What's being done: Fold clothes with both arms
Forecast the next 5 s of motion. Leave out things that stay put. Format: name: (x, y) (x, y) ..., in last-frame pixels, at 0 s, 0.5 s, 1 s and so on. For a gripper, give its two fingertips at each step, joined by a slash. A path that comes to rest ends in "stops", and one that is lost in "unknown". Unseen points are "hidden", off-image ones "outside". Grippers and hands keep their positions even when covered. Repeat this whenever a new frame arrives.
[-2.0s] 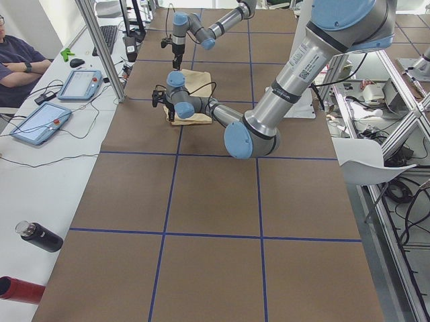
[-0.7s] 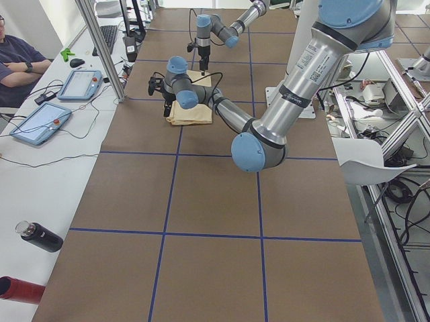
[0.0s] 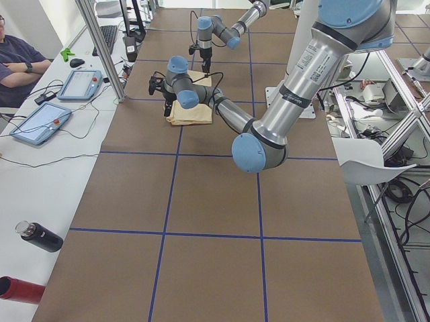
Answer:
pale yellow garment: (191, 98) (191, 98) (203, 93) (216, 87) (220, 86) (224, 85) (227, 84) stops
robot's left gripper: (166, 116)/(169, 102) (167, 116)/(169, 101) (168, 114)/(170, 100) (169, 113)/(171, 99) (169, 114)/(171, 100) (179, 110)/(181, 95) (217, 103)/(215, 88) (243, 106)/(238, 93) (237, 111)/(233, 98) (228, 112)/(225, 99) (226, 113)/(223, 102)
robot's right gripper: (207, 78)/(209, 74) (208, 76)/(208, 75) (220, 69)/(220, 69) (245, 65)/(245, 65) (259, 65)/(259, 64) (246, 64)/(248, 57) (224, 53)/(229, 45) (211, 44)/(214, 38) (206, 42)/(208, 36) (203, 42)/(205, 36) (202, 41)/(204, 35)

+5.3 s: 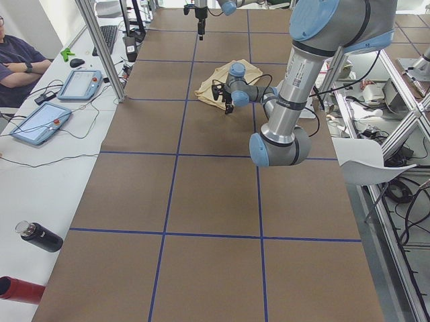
pale yellow garment: (228, 84) (228, 84) (228, 84) (228, 84) (228, 84) (222, 88) (217, 92) (210, 97) (203, 101) stops
robot's left gripper: (226, 113)/(224, 102) (228, 112)/(225, 102) (229, 112)/(226, 103) (229, 111)/(227, 104) (228, 107)/(228, 106) (225, 105)/(225, 104) (202, 109)/(201, 109) (174, 108)/(174, 108) (163, 106)/(162, 105) (160, 111)/(159, 99) (168, 116)/(168, 103)
robot's right gripper: (202, 41)/(204, 35) (202, 41)/(204, 35) (202, 41)/(204, 35) (202, 41)/(204, 35) (202, 41)/(204, 35) (200, 40)/(202, 34) (200, 39)/(202, 33) (200, 39)/(202, 33) (200, 39)/(202, 33) (200, 46)/(201, 40) (208, 62)/(207, 55)

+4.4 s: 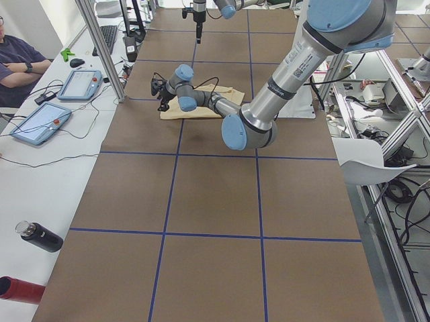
robot's left gripper: (159, 110)/(159, 100) (165, 115)/(166, 101) (176, 119)/(177, 105) (180, 122)/(180, 108) (180, 123)/(180, 109) stops
robot's right gripper: (200, 44)/(201, 38) (206, 59)/(205, 52) (213, 77)/(212, 69) (221, 90)/(219, 80) (225, 92)/(223, 82) (229, 94)/(226, 84) (230, 92)/(228, 82) (229, 89)/(227, 79) (230, 83)/(228, 73) (226, 80)/(224, 70) (211, 83)/(209, 73)

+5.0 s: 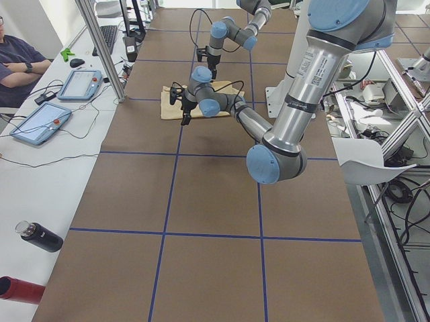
robot's left gripper: (183, 124)/(182, 111) (182, 125)/(182, 111) (182, 126)/(182, 112) (182, 126)/(182, 113) (182, 127)/(182, 113) (182, 127)/(182, 113) (187, 120)/(186, 106) (210, 107)/(206, 93) (231, 111)/(225, 98) (234, 116)/(228, 104) (234, 114)/(230, 105)
robot's right gripper: (212, 83)/(210, 73) (205, 86)/(203, 76) (205, 88)/(203, 78) (205, 87)/(203, 77) (202, 81)/(200, 71) (195, 78)/(193, 68) (195, 77)/(193, 68) (205, 73)/(204, 66) (209, 71)/(210, 64) stops

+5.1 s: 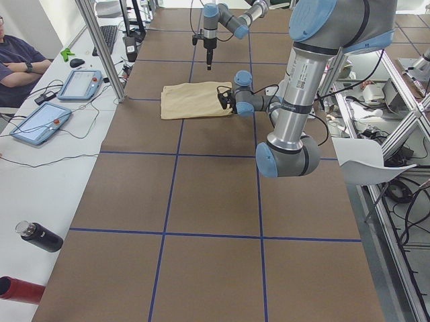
robot's right gripper: (210, 70)/(211, 64) (213, 72)/(215, 65) (224, 81)/(229, 75) (231, 87)/(238, 80) (231, 91)/(238, 83) (232, 93)/(239, 85) (233, 94)/(240, 86) (233, 94)/(239, 87) (233, 94)/(239, 87) (233, 94)/(238, 88) (235, 92)/(235, 91)

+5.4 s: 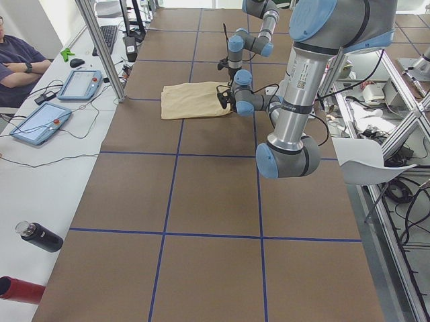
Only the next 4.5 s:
pale yellow garment: (200, 101) (201, 100) (203, 100) (207, 100) (211, 99) (204, 99) (197, 100) (194, 101) stops
robot's left gripper: (232, 110)/(232, 109) (232, 109)/(232, 108) (238, 105)/(237, 105) (247, 105)/(247, 104) (248, 104)/(247, 104) (221, 97)/(220, 96) (188, 96)/(187, 96) (180, 102)/(180, 101) (177, 105)/(175, 98) (170, 110)/(166, 96)
robot's right gripper: (235, 92)/(235, 92) (234, 89)/(234, 89) (239, 87)/(239, 87) (251, 87)/(251, 87) (245, 84)/(245, 84) (226, 77)/(226, 77) (192, 74)/(193, 74) (181, 82)/(181, 82) (180, 84)/(181, 83) (180, 86)/(185, 80)

